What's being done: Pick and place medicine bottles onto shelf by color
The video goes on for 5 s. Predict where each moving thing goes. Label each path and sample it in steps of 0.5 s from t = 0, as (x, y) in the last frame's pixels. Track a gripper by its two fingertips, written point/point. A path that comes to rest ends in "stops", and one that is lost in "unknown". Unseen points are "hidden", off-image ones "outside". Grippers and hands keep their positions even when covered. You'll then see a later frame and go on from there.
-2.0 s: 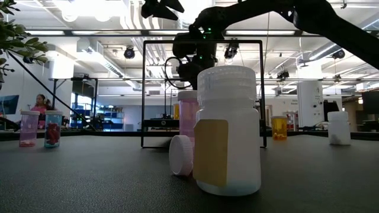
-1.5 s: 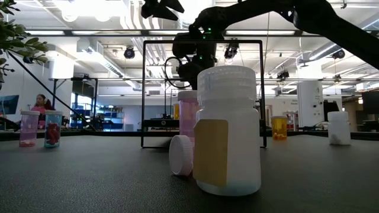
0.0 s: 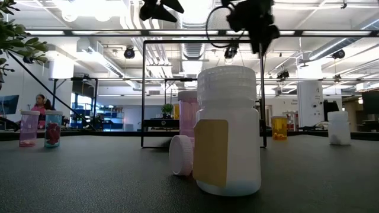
small white medicine bottle: (339, 128) (339, 128) (339, 128) (339, 128) (339, 128) (337, 128) (297, 96) hidden hidden hidden hidden
left gripper: (177, 21)/(184, 12) outside outside outside outside outside outside (182, 14)/(183, 12) (180, 14)/(182, 13) stops
right gripper: (254, 54)/(261, 59) (289, 73)/(295, 76) (324, 92)/(328, 94) (337, 105)/(341, 106) (337, 114)/(341, 115) (334, 115)/(337, 117) (295, 85)/(302, 84) (253, 79)/(261, 80) (229, 88)/(238, 89) (213, 92)/(222, 93) (203, 96)/(212, 97)

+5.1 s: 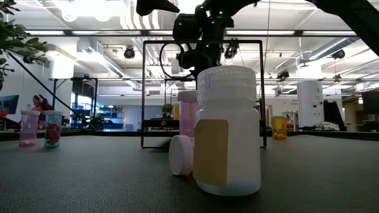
pink pill bottle: (29, 129) (29, 129) (29, 129) (29, 129) (29, 129) (29, 129) (29, 129) (30, 129) (35, 125) (66, 106) (120, 77)
left gripper: (178, 12)/(179, 11) (178, 12)/(179, 11) (177, 14)/(178, 13) (126, 39)/(131, 38) (74, 65)/(84, 63) (23, 90)/(37, 88) (24, 107)/(38, 106) (25, 116)/(38, 116) (29, 118)/(41, 117) (60, 98)/(72, 98) (114, 73)/(125, 69)
right gripper: (202, 96)/(211, 98) (200, 95)/(213, 96) (200, 85)/(211, 86) (218, 75)/(229, 78) (237, 65)/(246, 70) (256, 56)/(264, 62) (256, 56)/(264, 62) (256, 56)/(264, 62) (256, 56)/(264, 62) (256, 56)/(264, 62) (259, 56)/(266, 62)

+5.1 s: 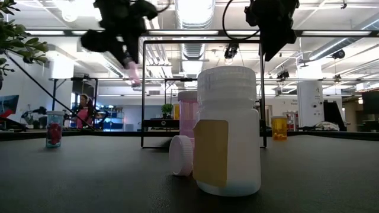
pink pill bottle: (132, 72) (175, 78) (195, 87) (194, 90) (196, 92) (198, 95) (198, 99) hidden hidden hidden hidden
left gripper: (126, 69)/(137, 63) (169, 73)/(180, 67) (188, 84)/(199, 79) (186, 88)/(197, 83) (189, 90)/(200, 84) (191, 92)/(202, 86) (191, 96)/(202, 90) (189, 99)/(201, 93) (187, 99)/(198, 93) (187, 99)/(200, 93) (187, 90)/(200, 84)

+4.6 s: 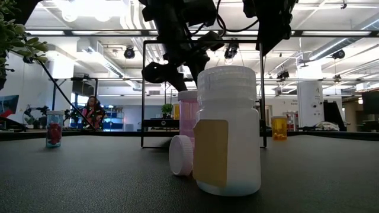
teal bottle with red pills: (54, 129) (54, 129) (54, 129) (54, 129) (54, 129) (54, 129) (54, 129) (79, 120) (104, 110) (129, 101) (154, 102)
left gripper: (188, 99)/(201, 93) (187, 88)/(200, 81) (186, 77)/(198, 69) (171, 65)/(182, 57) (113, 75)/(130, 69) (73, 94)/(94, 91) (46, 120)/(68, 119) (72, 111)/(90, 110) (98, 103)/(112, 102) (124, 95)/(133, 93) (149, 96)/(158, 94)
right gripper: (258, 51)/(262, 57) (257, 51)/(262, 57) (257, 51)/(262, 57) (257, 51)/(262, 57) (248, 48)/(253, 54) (245, 47)/(251, 53) stops

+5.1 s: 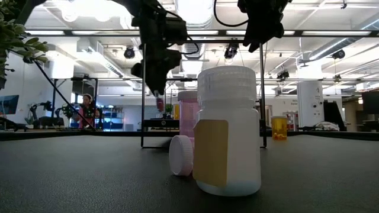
teal bottle with red pills: (159, 102) (169, 105) (175, 107) (176, 110) (178, 110) stops
left gripper: (155, 96)/(163, 95) (164, 100)/(172, 99) (170, 102)/(178, 101) (172, 105)/(179, 103) (172, 105)/(180, 104) (172, 106)/(180, 104) (174, 105)/(184, 103) (175, 85)/(184, 81) (176, 52)/(182, 46) (180, 27)/(185, 20) (175, 19)/(181, 10)
right gripper: (245, 47)/(250, 53) (245, 47)/(250, 53) (245, 47)/(250, 53) (245, 47)/(250, 53) (245, 47)/(250, 53) (245, 47)/(250, 53) (245, 47)/(250, 53) (245, 47)/(250, 53) (244, 46)/(249, 52) (240, 43)/(244, 49) (238, 36)/(241, 42)

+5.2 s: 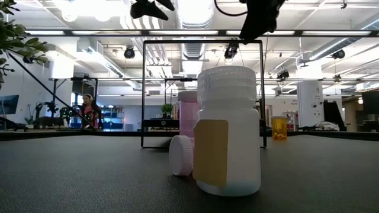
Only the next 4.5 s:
amber pill bottle: (280, 128) (280, 128) (280, 128) (280, 128) (280, 128) (279, 128) (272, 120) (261, 108) hidden hidden
left gripper: (168, 20)/(174, 10) (146, 19)/(153, 9) (139, 28)/(146, 17) stops
right gripper: (240, 38)/(244, 44) (249, 49)/(257, 54) (272, 89)/(283, 91) (270, 102)/(286, 103) (269, 112)/(287, 112) (271, 120)/(286, 118) (266, 114)/(279, 113) (251, 102)/(263, 102) (237, 103)/(248, 103) (223, 104)/(234, 104)

